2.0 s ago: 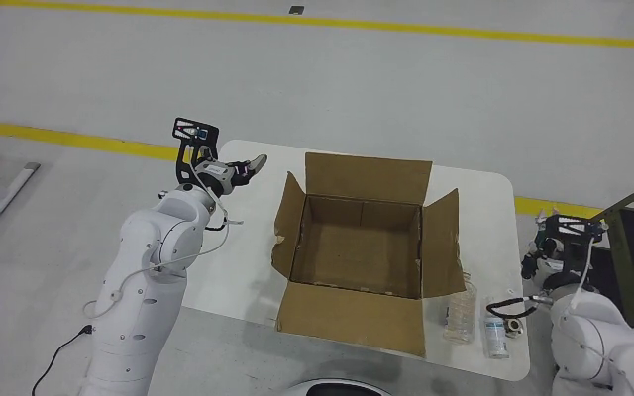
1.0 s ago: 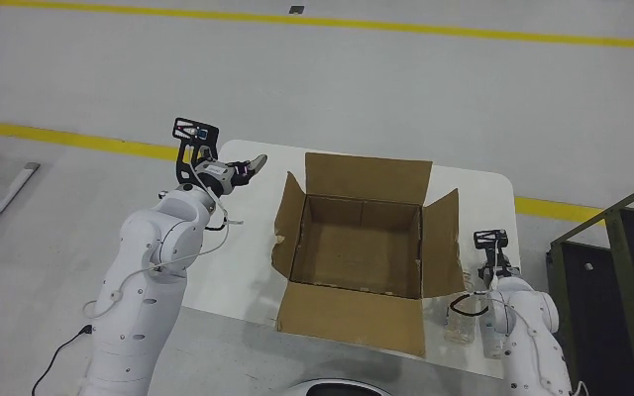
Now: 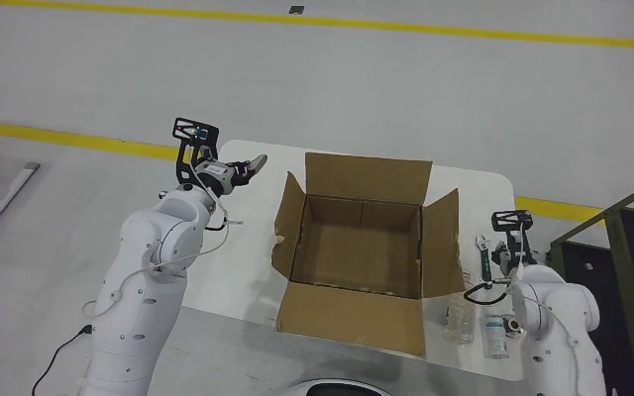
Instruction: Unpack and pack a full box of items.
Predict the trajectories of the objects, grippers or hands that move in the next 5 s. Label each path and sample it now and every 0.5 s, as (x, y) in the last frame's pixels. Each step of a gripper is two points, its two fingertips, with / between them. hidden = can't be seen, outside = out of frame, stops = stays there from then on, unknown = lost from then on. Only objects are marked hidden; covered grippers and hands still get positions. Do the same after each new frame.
clear plastic bottle: (461, 310) (461, 310) (461, 310) (461, 310) (460, 310) (458, 309) (462, 305) (487, 285) (515, 250) (530, 219) (495, 218)
robot's right gripper: (499, 244)/(513, 243) (525, 275)/(526, 275) (498, 301)/(499, 301) (454, 316)/(506, 322) (442, 318)/(489, 328) (438, 307)/(485, 322) (442, 308)/(471, 318) (460, 286)/(490, 298) (517, 248)/(555, 260) (497, 221)/(535, 225) (466, 224)/(502, 225)

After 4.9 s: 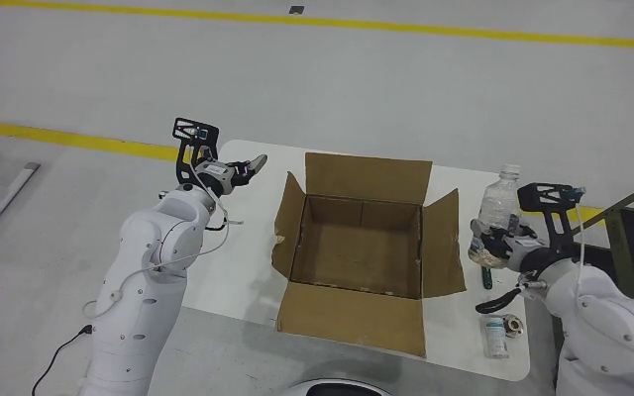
clear plastic bottle: (496, 218) (491, 218) (437, 230) (382, 243) (353, 249) (335, 252) (330, 253) stops
robot's right gripper: (469, 223)/(504, 225) (465, 224)/(501, 225) (390, 209)/(423, 207) (344, 247)/(373, 246) (343, 252)/(372, 252) (319, 262)/(345, 262) (317, 262)/(342, 265) (315, 262)/(346, 267) (307, 245)/(354, 254) (385, 205)/(399, 208) (506, 253)/(506, 253)

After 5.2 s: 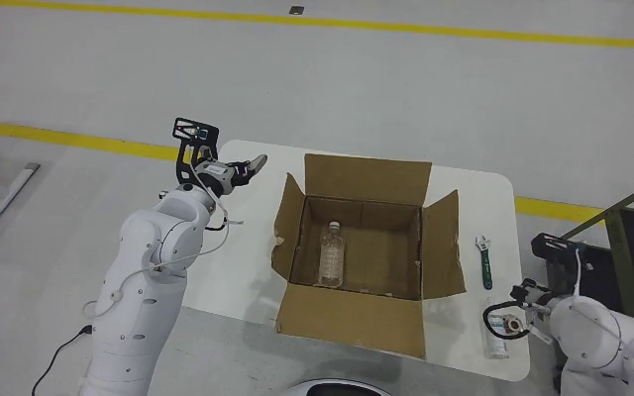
small white spray bottle: (494, 330) (494, 330) (494, 330) (494, 330) (494, 329) (490, 328) (480, 325) (475, 324) stops
robot's right gripper: (518, 290)/(519, 290) (524, 326)/(525, 326) (501, 326)/(530, 329) (491, 329)/(524, 333) (482, 335)/(513, 339) (484, 332)/(519, 338) (470, 331)/(507, 335) (451, 314)/(506, 332) (458, 320)/(486, 327) stops

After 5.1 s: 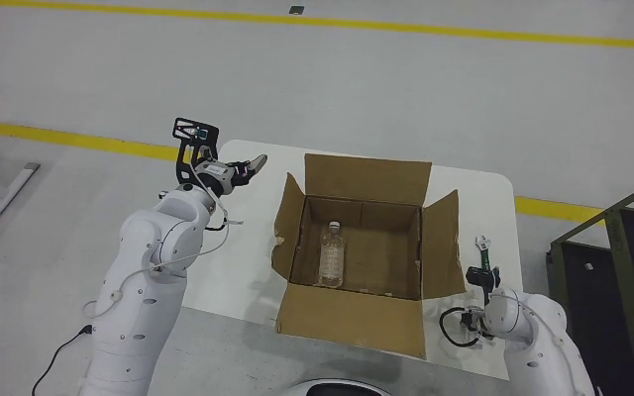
small white spray bottle: (473, 322) (505, 274) (496, 240) (408, 250) (386, 251) (368, 251) (357, 252) (350, 254) stops
robot's right gripper: (464, 324)/(480, 328) (489, 275)/(504, 282) (478, 241)/(490, 245) (394, 251)/(407, 255) (361, 251)/(375, 255) (362, 251)/(376, 255) (346, 255)/(358, 258) (341, 256)/(354, 260) (332, 254)/(358, 262) (336, 227)/(365, 235) (447, 222)/(448, 222)

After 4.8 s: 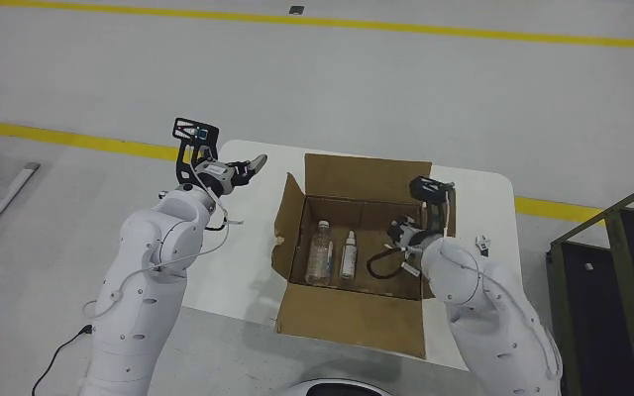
robot's right gripper: (391, 223)/(392, 224) (500, 251)/(501, 251) (512, 307)/(512, 307) (516, 283)/(516, 283) (504, 251)/(504, 251) (505, 248)/(506, 248) (495, 256)/(506, 257) (480, 255)/(504, 258) (478, 259)/(499, 262) (475, 258)/(495, 261) (478, 259)/(494, 262)

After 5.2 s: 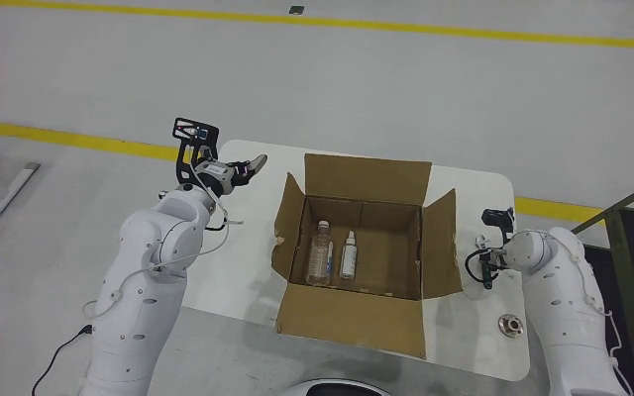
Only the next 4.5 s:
green-handled adjustable wrench: (484, 262) (483, 262) (488, 253) (513, 218) (521, 204) (472, 196) (419, 195) (403, 224) (395, 239) (386, 254)
robot's right gripper: (477, 260)/(493, 262) (478, 262)/(490, 263) (484, 254)/(488, 255) (509, 219)/(514, 220) (517, 202)/(523, 202) (499, 167)/(504, 167) (407, 197)/(412, 197) (401, 221)/(406, 220) (385, 239)/(390, 238) (378, 260)/(383, 260)

